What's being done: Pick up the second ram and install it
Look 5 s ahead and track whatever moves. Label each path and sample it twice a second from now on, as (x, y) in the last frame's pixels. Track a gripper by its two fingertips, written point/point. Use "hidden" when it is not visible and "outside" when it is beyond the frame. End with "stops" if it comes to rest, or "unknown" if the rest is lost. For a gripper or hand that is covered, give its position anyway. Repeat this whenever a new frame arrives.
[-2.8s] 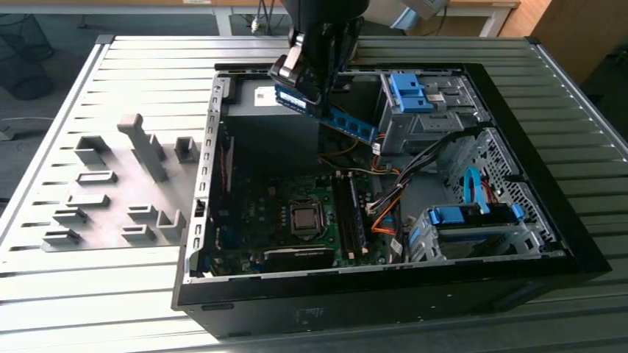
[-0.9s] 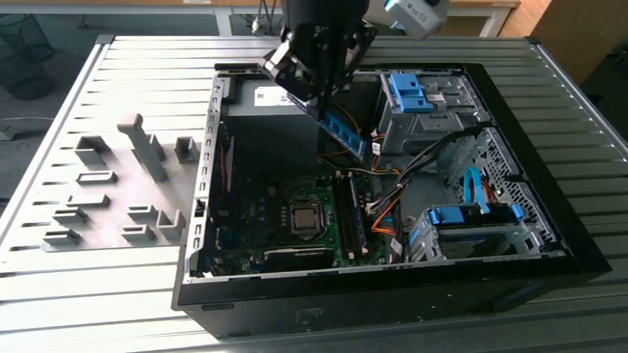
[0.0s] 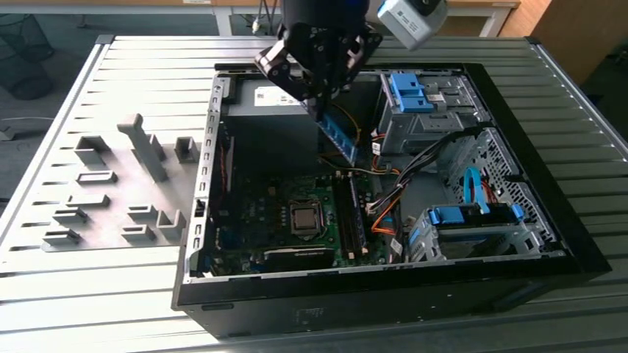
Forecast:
blue RAM stick: (324, 118) (323, 118) (323, 119) (322, 120) (322, 121) (321, 121) (321, 121) (322, 121) (329, 121) (333, 122) (336, 123)
gripper: (321, 120)/(318, 121) (321, 121)/(318, 122) (321, 122)/(318, 123) (321, 123)/(318, 124) (321, 124)/(318, 124) (321, 125)/(318, 125) (321, 125)/(318, 125) (321, 125)/(318, 125) (329, 125)/(326, 125) (335, 127)/(332, 127) (336, 128)/(332, 128)

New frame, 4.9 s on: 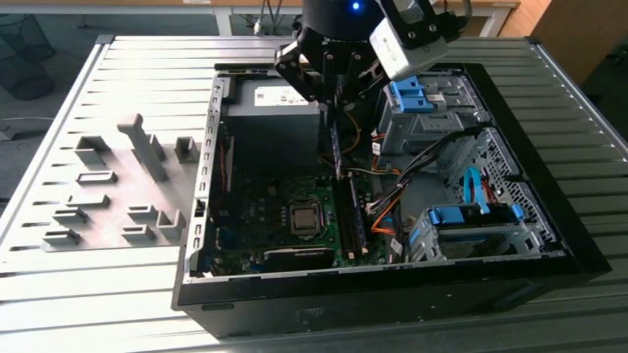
blue RAM stick: (336, 123) (338, 125) (341, 129) (342, 134) (342, 140) (342, 146) (342, 152) (342, 158) stops
gripper: (335, 128)/(332, 128) (338, 130)/(334, 130) (339, 134)/(336, 134) (340, 138)/(337, 138) (340, 142)/(337, 142) (340, 149)/(337, 149) (340, 156)/(337, 156) stops

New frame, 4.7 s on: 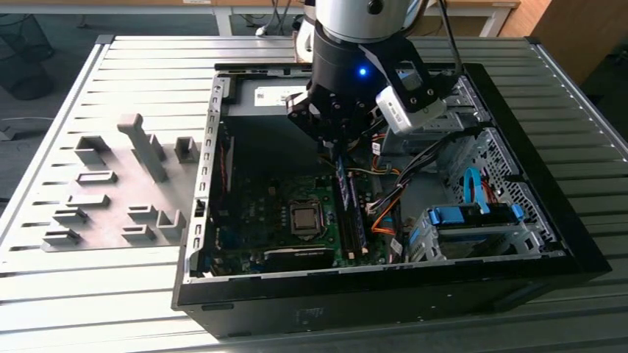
blue RAM stick: (341, 159) (341, 163) (341, 168) (343, 173) (345, 177) (344, 181) (345, 183) (346, 185) (345, 189) (344, 193) (343, 196)
gripper: (340, 160)/(337, 160) (340, 162)/(337, 162) (339, 168)/(337, 168) (342, 172)/(340, 172) (345, 176)/(342, 176) (344, 179)/(341, 179) (344, 179)/(342, 179) (346, 182)/(343, 183) (345, 186)/(343, 186) (345, 189)/(342, 190) (345, 193)/(342, 193)

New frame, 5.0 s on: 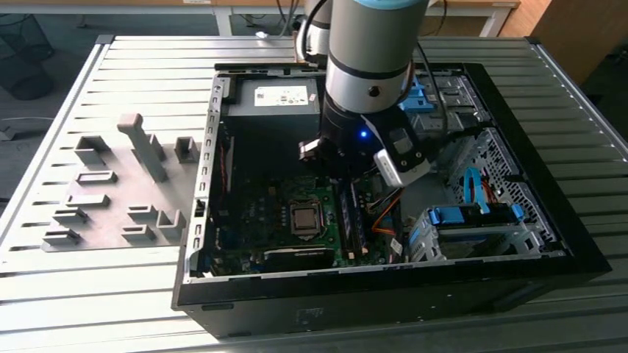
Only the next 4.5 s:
blue RAM stick: (343, 196) (343, 197) (344, 199) (345, 202) (346, 205) (346, 206) stops

